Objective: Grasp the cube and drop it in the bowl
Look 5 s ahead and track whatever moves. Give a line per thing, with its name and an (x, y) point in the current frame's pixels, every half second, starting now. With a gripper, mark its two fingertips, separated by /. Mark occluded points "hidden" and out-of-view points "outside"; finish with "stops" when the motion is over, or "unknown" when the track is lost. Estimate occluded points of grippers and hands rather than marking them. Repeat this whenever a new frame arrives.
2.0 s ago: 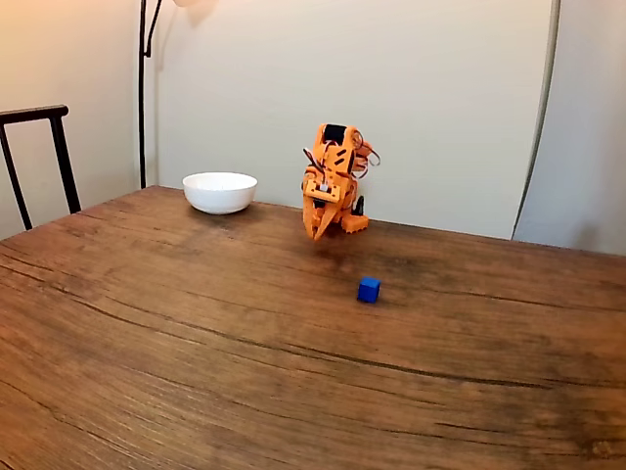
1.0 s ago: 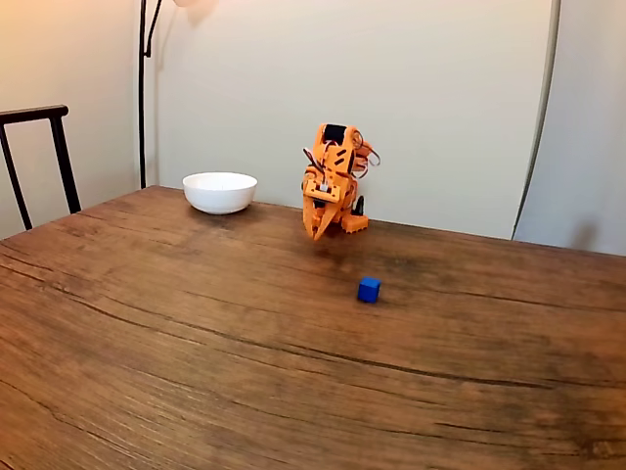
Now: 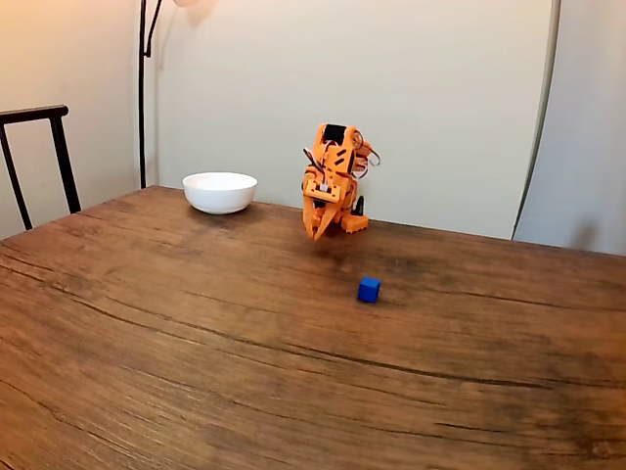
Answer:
gripper: (311, 233)/(311, 233) (311, 233)/(311, 233) (311, 233)/(311, 233) (313, 233)/(313, 233) (356, 232)/(356, 232) (403, 199)/(403, 199) (409, 156)/(409, 156) (419, 175)/(419, 175) (418, 212)/(418, 212) (408, 231)/(408, 231) (415, 262)/(369, 260)

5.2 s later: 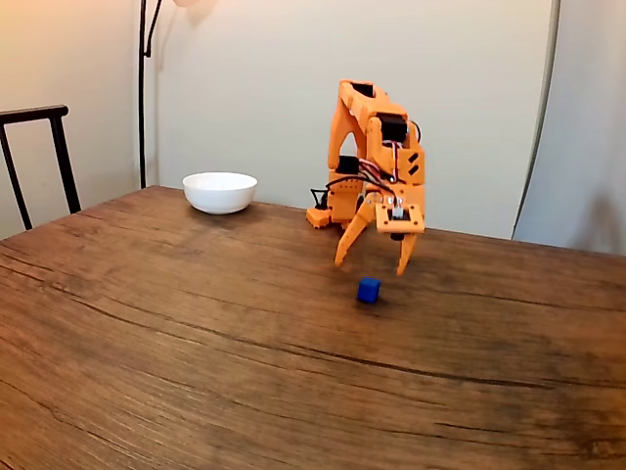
blue cube: (369, 290) (369, 290) (369, 290) (369, 290) (372, 290) (379, 291) (383, 283) (369, 238) (355, 194) (311, 170) (266, 146)
gripper: (412, 271)/(365, 271) (412, 295)/(369, 298) (410, 302)/(376, 306) (407, 303)/(379, 306) (407, 309)/(379, 313) (407, 310)/(397, 311) (414, 305)/(403, 306) (407, 260)/(394, 260) (367, 203)/(352, 202) (291, 139)/(281, 140) (241, 123)/(242, 126)

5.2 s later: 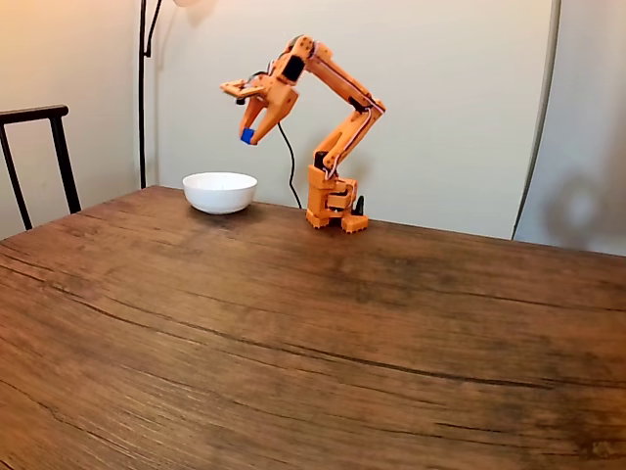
blue cube: (248, 136) (230, 157) (229, 178) (222, 195) hidden hidden hidden hidden hidden hidden hidden
gripper: (227, 130)/(231, 133) (209, 147)/(216, 151) (208, 170)/(217, 174) (214, 172)/(229, 178) (259, 144)/(259, 144) (309, 137)/(309, 137) (322, 161)/(322, 161) (318, 205)/(318, 205) (318, 205)/(318, 205) (320, 234)/(320, 234) (320, 234)/(320, 234)

